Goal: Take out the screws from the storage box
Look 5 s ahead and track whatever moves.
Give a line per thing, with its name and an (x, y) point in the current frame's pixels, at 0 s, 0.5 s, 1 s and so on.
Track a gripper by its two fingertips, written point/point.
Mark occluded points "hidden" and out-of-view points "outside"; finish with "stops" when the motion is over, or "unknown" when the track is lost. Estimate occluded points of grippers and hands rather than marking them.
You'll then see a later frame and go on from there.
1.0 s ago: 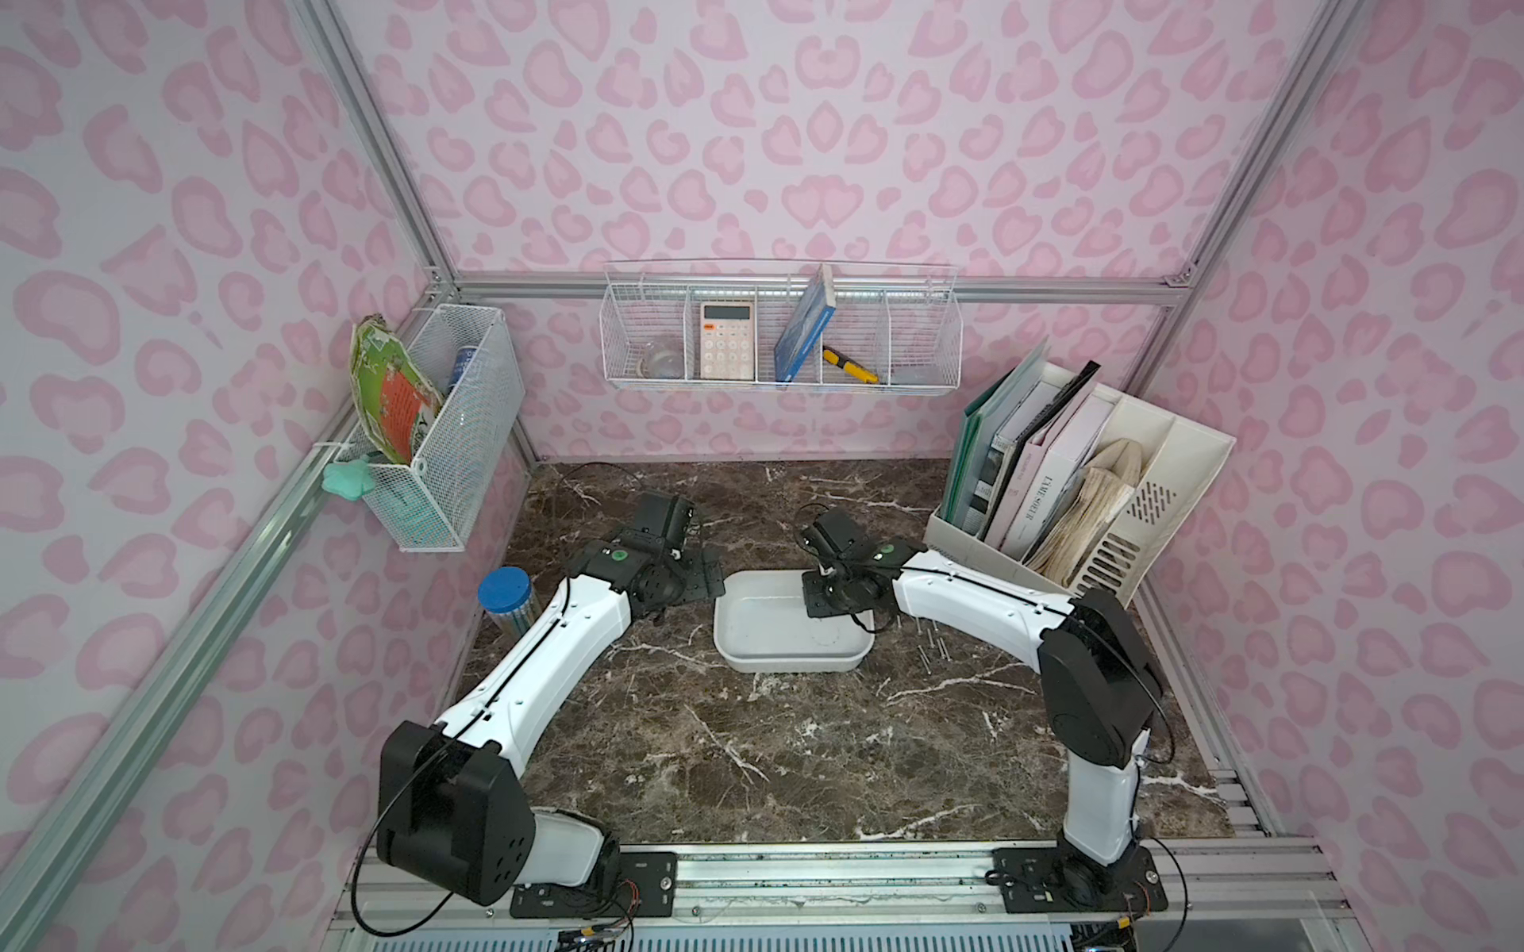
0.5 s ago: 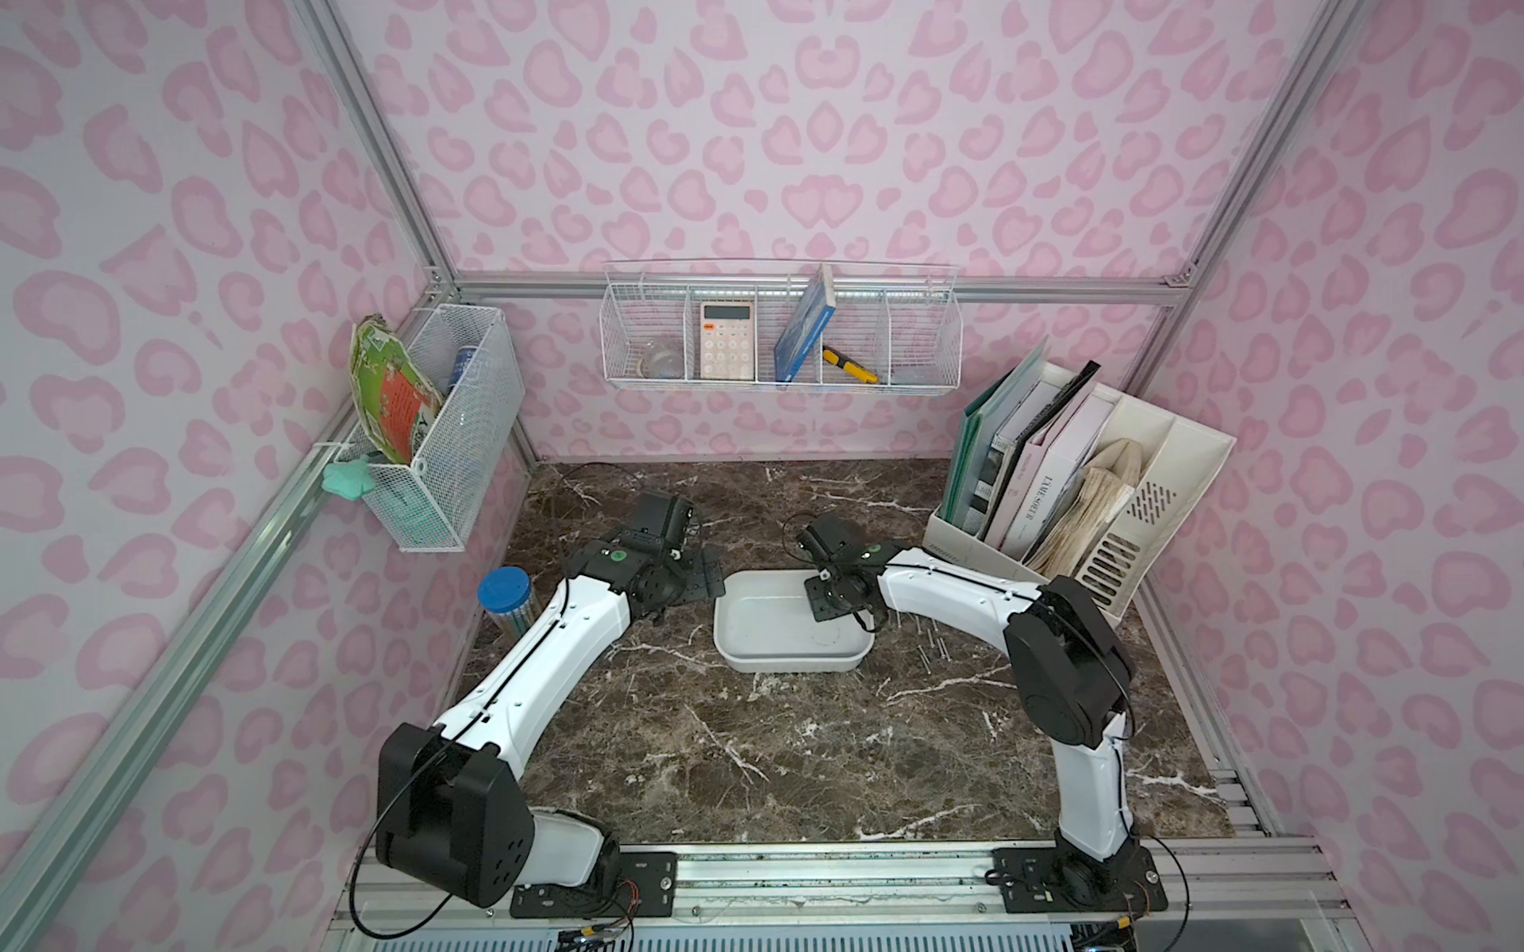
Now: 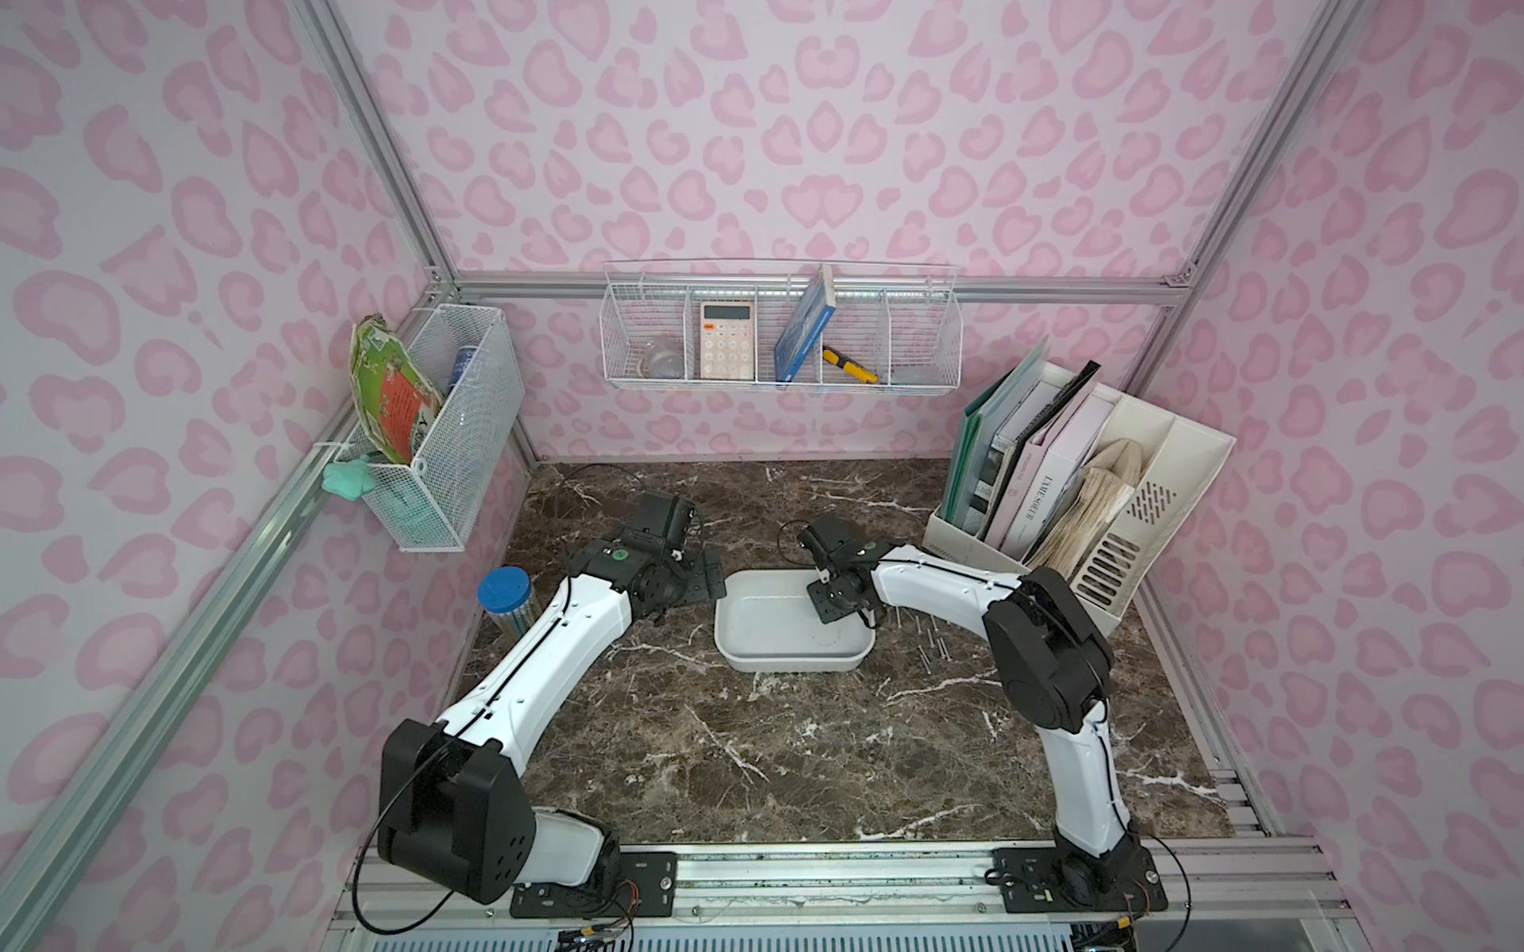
robot's left gripper: (658, 590)/(717, 576) (659, 591)/(717, 577) (660, 591)/(718, 577) (660, 591)/(719, 578) (660, 591)/(719, 578) (662, 592)/(720, 578) (664, 589)/(722, 576) (658, 582)/(718, 569) (625, 581)/(687, 568) (596, 557)/(659, 545) (578, 597)/(637, 582)
robot's right gripper: (829, 602)/(844, 595) (831, 604)/(839, 600) (821, 616)/(827, 613) (820, 611)/(821, 611) (820, 592)/(821, 592) (869, 577)/(870, 577) (907, 619)/(908, 619) (903, 625)/(911, 625) (928, 574)/(948, 576) (983, 590)/(1034, 591) (1035, 594)/(1086, 603)

